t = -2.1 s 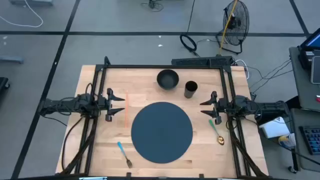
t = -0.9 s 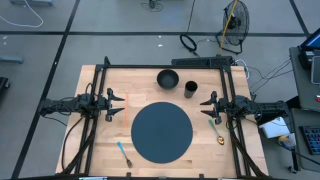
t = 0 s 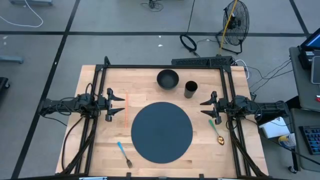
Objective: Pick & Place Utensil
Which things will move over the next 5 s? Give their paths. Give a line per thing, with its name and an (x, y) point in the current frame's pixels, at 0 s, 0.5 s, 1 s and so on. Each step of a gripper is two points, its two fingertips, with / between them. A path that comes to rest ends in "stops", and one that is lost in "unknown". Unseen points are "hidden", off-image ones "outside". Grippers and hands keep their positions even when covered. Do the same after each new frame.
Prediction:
robot's left gripper: (125, 100)/(125, 108) (125, 100)/(125, 108) (125, 100)/(125, 108) (124, 99)/(124, 107) (124, 98)/(124, 106) (123, 92)/(124, 99) (121, 89)/(122, 95) (122, 90)/(122, 96) (120, 92)/(119, 99) (110, 78)/(111, 86) (120, 78)/(123, 85)
robot's right gripper: (200, 113)/(199, 107) (200, 113)/(199, 107) (200, 112)/(200, 106) (201, 111)/(200, 105) (204, 106)/(203, 100) (213, 101)/(212, 93) (211, 101)/(211, 93) (203, 100)/(202, 93) (200, 99)/(200, 92) (200, 97)/(200, 89) (205, 75)/(209, 69)

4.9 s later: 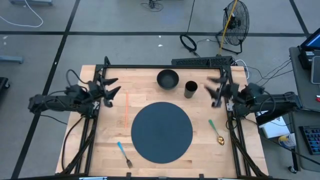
robot's left gripper: (119, 79)/(121, 86) (121, 73)/(126, 78) (125, 73)/(129, 78) (127, 75)/(132, 80) (128, 76)/(132, 82) stops
robot's right gripper: (204, 82)/(207, 75) (199, 69)/(203, 64) (191, 65)/(194, 61) (180, 61)/(182, 57) (174, 64)/(178, 61) (171, 68)/(174, 65) (173, 70)/(177, 66) (173, 71)/(177, 68) (173, 75)/(177, 71) (175, 73)/(177, 71) (176, 73)/(176, 72)

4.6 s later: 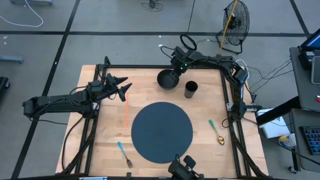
black bowl: (167, 80) (167, 80) (167, 80) (168, 80) (169, 80) (169, 80) (169, 80) (169, 88) (170, 104) (172, 122) (171, 132)
robot's left gripper: (128, 78)/(132, 83) (128, 78)/(132, 83) (128, 78)/(132, 83) (128, 78)/(132, 83) (128, 77)/(132, 83) (128, 78)/(132, 84) (129, 79)/(133, 85) (135, 86)/(137, 93) (143, 96)/(145, 106) (143, 102)/(144, 111) (140, 110)/(139, 119)
robot's right gripper: (175, 73)/(177, 72) (176, 73)/(177, 72) (175, 74)/(177, 72) (175, 75)/(177, 73) (175, 73)/(175, 73) (175, 73)/(175, 73) (175, 71)/(175, 71) (172, 79)/(173, 79) (172, 93)/(172, 93) (173, 112)/(173, 112) (171, 122)/(171, 122)

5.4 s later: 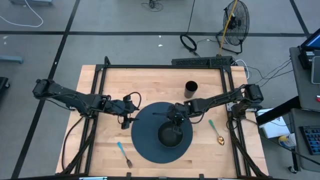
black bowl: (170, 134) (168, 133) (168, 133) (168, 133) (168, 133) (168, 133) (167, 133) (166, 133) (162, 134) (156, 133) (148, 129)
robot's left gripper: (140, 110)/(139, 119) (140, 111)/(140, 120) (149, 115)/(150, 123) (155, 114)/(157, 122) (159, 116)/(161, 124) (159, 120)/(161, 128) (159, 120)/(161, 128) (160, 120)/(161, 125) (160, 123)/(161, 123) (159, 123)/(159, 123) (147, 117)/(147, 117)
robot's right gripper: (170, 122)/(170, 122) (169, 120)/(170, 117) (173, 113)/(174, 108) (189, 112)/(190, 106) (191, 115)/(193, 108) stops

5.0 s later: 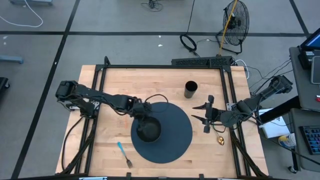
robot's left gripper: (148, 117)/(148, 117) (146, 117)/(146, 117) (148, 119)/(148, 119) (151, 117)/(151, 120) (150, 106)/(152, 112) (137, 107)/(139, 114) (136, 118)/(137, 125) (132, 120)/(133, 127) stops
robot's right gripper: (192, 114)/(193, 108) (192, 114)/(193, 108) (192, 115)/(193, 109) (192, 115)/(193, 109) (192, 115)/(193, 109) (195, 123)/(197, 119) (199, 127)/(201, 124) (212, 131)/(215, 128) (216, 129)/(219, 126) (215, 129)/(219, 126) (216, 130)/(217, 129)

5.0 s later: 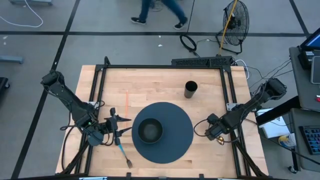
gold spoon with green handle: (217, 132) (217, 132) (212, 129) (202, 123) (193, 124) (184, 126) (171, 129) (157, 132) (153, 132) stops
robot's left gripper: (132, 121)/(133, 128) (132, 121)/(133, 128) (132, 120)/(133, 128) (132, 120)/(133, 127) (133, 117)/(134, 125) (143, 119)/(143, 127) (152, 121)/(151, 129) (151, 127)/(149, 134) (151, 127)/(148, 135) (150, 131)/(149, 132) (149, 131)/(149, 132)
robot's right gripper: (216, 130)/(217, 129) (215, 128)/(216, 128) (210, 125)/(210, 125) (199, 122)/(199, 122) (188, 121)/(188, 120) (175, 125)/(175, 124) (166, 130)/(166, 130) (153, 132)/(153, 132) (151, 132)/(151, 132) stops

